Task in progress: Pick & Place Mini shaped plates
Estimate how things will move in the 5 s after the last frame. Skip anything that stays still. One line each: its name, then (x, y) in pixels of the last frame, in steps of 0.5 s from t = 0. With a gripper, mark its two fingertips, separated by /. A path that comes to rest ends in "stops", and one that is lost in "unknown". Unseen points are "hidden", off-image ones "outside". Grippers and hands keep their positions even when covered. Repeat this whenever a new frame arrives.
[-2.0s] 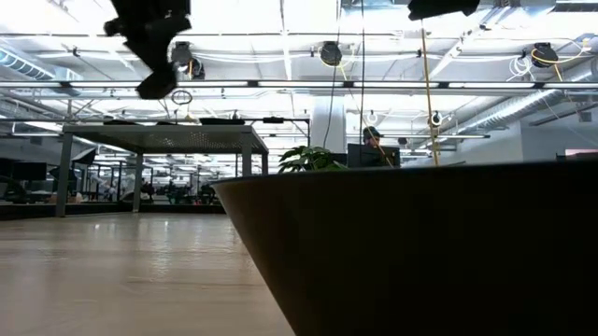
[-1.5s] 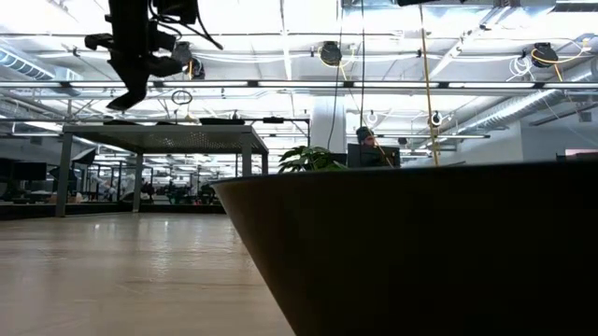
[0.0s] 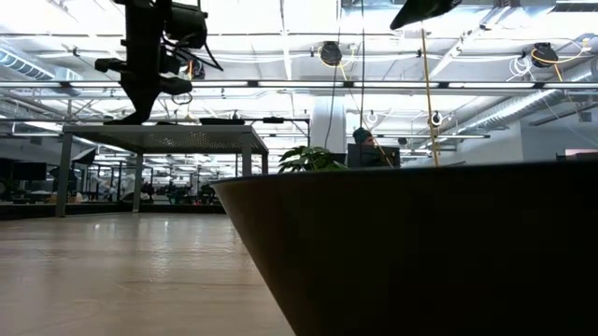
robot's left gripper: (144, 119)/(145, 119) (138, 116)/(148, 120) (165, 90)/(179, 90) (186, 83)/(198, 80) (193, 79)/(203, 75) (195, 76)/(204, 72) (195, 76)/(204, 72) (196, 76)/(202, 72) (200, 65)/(208, 57) (198, 46)/(207, 31) (194, 36)/(193, 19)
robot's right gripper: (390, 21)/(397, 19) (391, 21)/(397, 19) (394, 29)/(402, 30) (438, 110)/(446, 115) (462, 168)/(475, 169) (456, 192)/(470, 191) (464, 204)/(469, 202) (399, 179)/(399, 179) (342, 170)/(342, 170) (307, 173)/(306, 173) (312, 89)/(312, 103)

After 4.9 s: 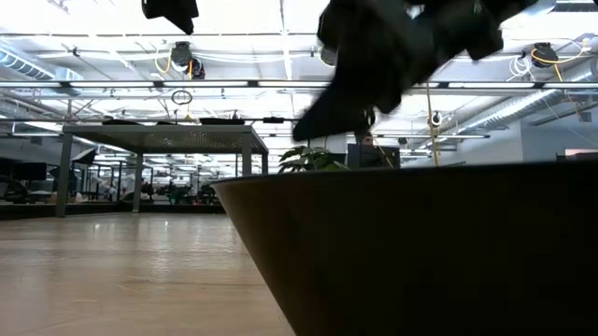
dark ribbed mini dish: hidden hidden hidden hidden (312, 129) (279, 120) (246, 111) (225, 107) (220, 115) (219, 121) (220, 122)
robot's left gripper: (194, 35)/(197, 18) (225, 60)/(206, 54) (274, 151)/(249, 164) (283, 213)/(261, 230) (276, 156)/(275, 156) (268, 60)/(268, 61) (232, 107)/(232, 108) (223, 115)/(223, 115) (218, 110)/(219, 114) (229, 100)/(228, 108) (259, 90)/(254, 90)
robot's right gripper: (301, 118)/(302, 130) (384, 27)/(384, 42) (427, 9)/(427, 24) (432, 30)/(432, 44) (438, 53)/(439, 65) (453, 33)/(455, 42) (464, 44)/(469, 51) (451, 60)/(456, 65) (460, 66)/(469, 73) (461, 73)/(470, 81) (465, 112)/(474, 115)

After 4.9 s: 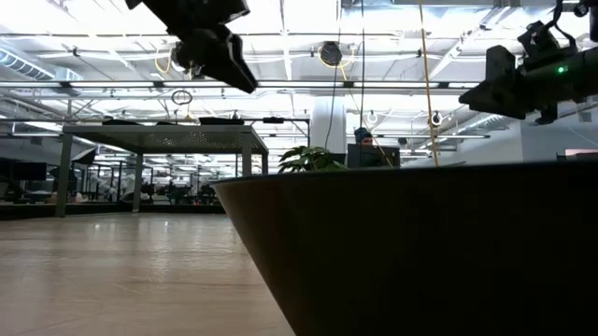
small dark flared dish: hidden hidden hidden hidden hidden (299, 119) (237, 50) (186, 78) (172, 114) (171, 123) (171, 125)
robot's left gripper: (258, 86)/(254, 89) (257, 142)/(245, 139) (279, 191)/(276, 194) (272, 218)/(268, 223) (270, 219)/(270, 219) (305, 103)/(305, 102) (238, 41)/(238, 41) (190, 96)/(190, 96) (182, 116)/(182, 117) (174, 121)/(175, 121) (177, 116)/(182, 118)
robot's right gripper: (464, 104)/(474, 109) (465, 116)/(475, 118) stops

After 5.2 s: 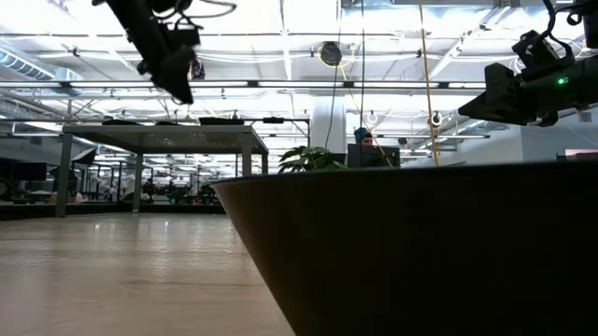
small dark flared dish: (171, 125) (171, 125) (171, 125) (171, 125) (175, 124) (175, 124) (178, 123) (182, 122) stops
robot's left gripper: (188, 103)/(194, 103) (176, 84)/(183, 87) (171, 117)/(176, 120) (181, 120)/(186, 121) (175, 111)/(180, 112) (175, 122)/(180, 121) (173, 123)/(174, 123) (181, 119)/(181, 119) (188, 109)/(188, 109) (186, 108)/(186, 108) (213, 90)/(217, 81)

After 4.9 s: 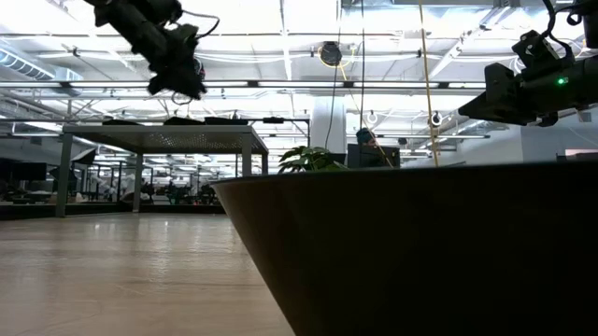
robot's left gripper: (202, 98)/(207, 92) (251, 36)/(253, 18) (266, 4)/outside outside outside outside outside outside outside outside outside
robot's right gripper: (465, 117)/(475, 119) (465, 117)/(474, 119) (466, 88)/(474, 99) (452, 66)/(458, 77) (403, 63)/(411, 72) (381, 168)/(386, 171) (368, 210)/(373, 209) (369, 210)/(370, 210) (329, 169)/(329, 170) (256, 155)/(256, 156) (233, 178)/(233, 178)

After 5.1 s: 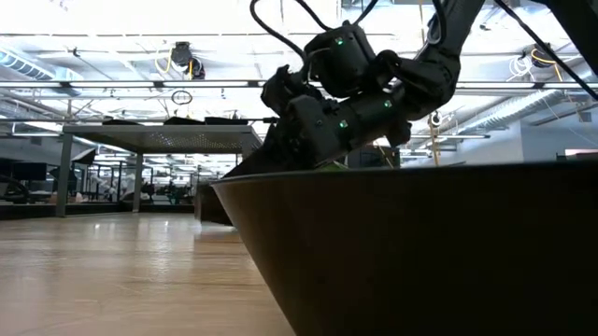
shallow black mini plate: (219, 204) (219, 221) (219, 221) (219, 221) (219, 221) (219, 221) (219, 221) hidden (266, 72) (213, 68) (191, 87)
robot's left gripper: outside outside (185, 99)/(198, 85) (160, 181)/(187, 176) (186, 214)/(216, 208) (189, 222)/(218, 218) (191, 224)/(208, 222) (258, 167)/(259, 166) (260, 62)/(260, 61) (207, 64)/(207, 63) (179, 90)/(180, 90)
robot's right gripper: (235, 179)/(235, 180) (267, 127)/(266, 133) (350, 15)/(354, 19) outside (440, 44)/(441, 50) (444, 75)/(445, 82) (445, 84)/(445, 92) stops

